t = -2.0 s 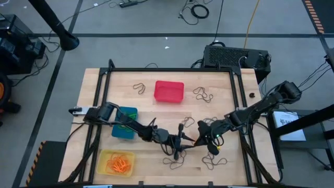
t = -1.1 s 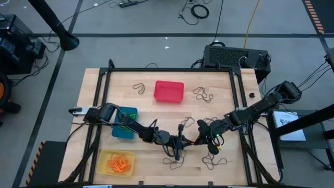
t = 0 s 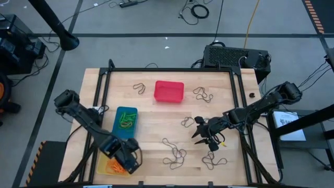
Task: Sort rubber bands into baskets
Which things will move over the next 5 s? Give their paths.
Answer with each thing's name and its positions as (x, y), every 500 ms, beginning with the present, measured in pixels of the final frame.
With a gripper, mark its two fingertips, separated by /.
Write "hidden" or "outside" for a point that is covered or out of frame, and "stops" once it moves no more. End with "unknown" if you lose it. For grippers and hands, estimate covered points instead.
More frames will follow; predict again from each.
robot's left gripper: (133, 161)/(133, 161) (121, 164)/(122, 166) (128, 154)/(130, 156) (164, 146)/(165, 149) (177, 144)/(177, 147) (174, 146)/(174, 148) (173, 145)/(172, 148) (171, 146)/(170, 149) (175, 142)/(175, 142) (179, 116)/(179, 116) (173, 87)/(173, 87)
robot's right gripper: (195, 143)/(192, 138) (196, 143)/(194, 138) (196, 143)/(194, 138) (196, 143)/(194, 138) (196, 143)/(194, 138) (197, 143)/(195, 138) stops

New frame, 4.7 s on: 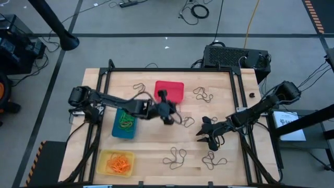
robot's left gripper: (177, 103)/(177, 103) (172, 82)/(172, 82) (169, 77)/(169, 77) (170, 82)/(171, 83) (171, 81)/(173, 85) (190, 99)/(191, 105) (206, 122)/(206, 128) (204, 121)/(206, 127) (202, 122)/(204, 127) (204, 126)/(205, 129) (199, 127)/(199, 127)
robot's right gripper: (197, 141)/(196, 136) (198, 141)/(197, 136) (196, 136)/(196, 131) (199, 128)/(199, 123) (205, 125)/(205, 120) (207, 127)/(207, 122) stops

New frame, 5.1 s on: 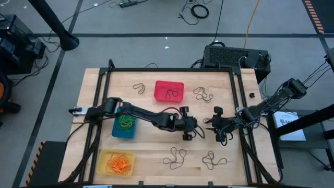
robot's left gripper: (196, 122)/(196, 122) (174, 95)/(174, 95) (165, 86)/(165, 86) (166, 84)/(166, 85) (165, 83)/(166, 87) (188, 85)/(189, 89) (205, 90)/(206, 94) (207, 99)/(208, 102) (205, 100)/(205, 103) (205, 101)/(205, 101) (198, 98)/(198, 98)
robot's right gripper: (206, 128)/(206, 123) (204, 129)/(203, 124) (203, 129)/(203, 123) (203, 129)/(203, 124) (203, 129)/(203, 124) (203, 124)/(203, 119) (204, 120)/(205, 115) (207, 118)/(207, 113) stops

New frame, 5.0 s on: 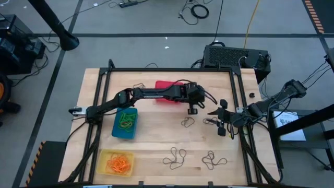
pink basket: (169, 91) (168, 91) (166, 90) (164, 88) stops
robot's left gripper: (199, 98)/(199, 98) (180, 89)/(180, 89) (166, 77)/(166, 77) (172, 85)/(172, 85) (165, 81)/(165, 81) (159, 80)/(159, 84) (149, 79)/(150, 83) (142, 93)/(145, 96) (141, 91)/(143, 94) (141, 92)/(142, 94) (146, 88)/(146, 88)
robot's right gripper: (207, 120)/(207, 114) (206, 116)/(207, 111) (206, 117)/(207, 112) (205, 116)/(206, 110) (205, 115)/(206, 110) (201, 114)/(202, 109) (197, 112)/(198, 107) (193, 116)/(193, 111) stops

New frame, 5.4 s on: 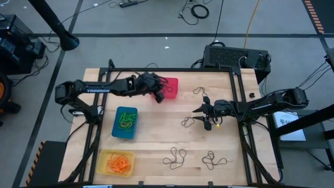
robot's left gripper: (163, 85)/(164, 85) (166, 82)/(166, 82) (168, 86)/(169, 87) (165, 84)/(167, 87) (176, 127)/(176, 131) (182, 157)/(181, 161) (175, 163)/(175, 167) (172, 161)/(172, 165) (170, 159)/(170, 159) (179, 138)/(179, 138) (170, 93)/(170, 93)
robot's right gripper: (193, 117)/(193, 112) (193, 117)/(193, 112) (193, 117)/(193, 112) (192, 115)/(193, 110) (192, 126)/(191, 122) (197, 139)/(197, 139) (200, 145)/(200, 145) (201, 145)/(201, 145) (200, 145)/(200, 145) (201, 145)/(201, 145) (196, 132)/(196, 132)

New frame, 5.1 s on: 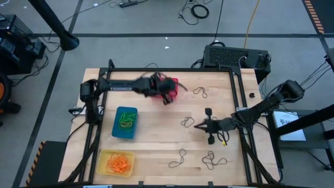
robot's left gripper: (168, 88)/(168, 88) (162, 84)/(162, 84) (163, 85)/(163, 85) (164, 82)/(165, 86) (186, 112)/(185, 116) (196, 117)/(195, 122) (188, 115)/(189, 119) (187, 119)/(187, 119) (182, 98)/(182, 98) (166, 78)/(166, 78) (161, 82)/(161, 82)
robot's right gripper: (194, 127)/(194, 127) (192, 113)/(192, 113) (193, 112)/(193, 112) (193, 113)/(193, 113) (195, 114)/(195, 114) (205, 117)/(205, 117) (204, 117)/(204, 117) (203, 117)/(203, 117) (200, 118)/(200, 118) stops

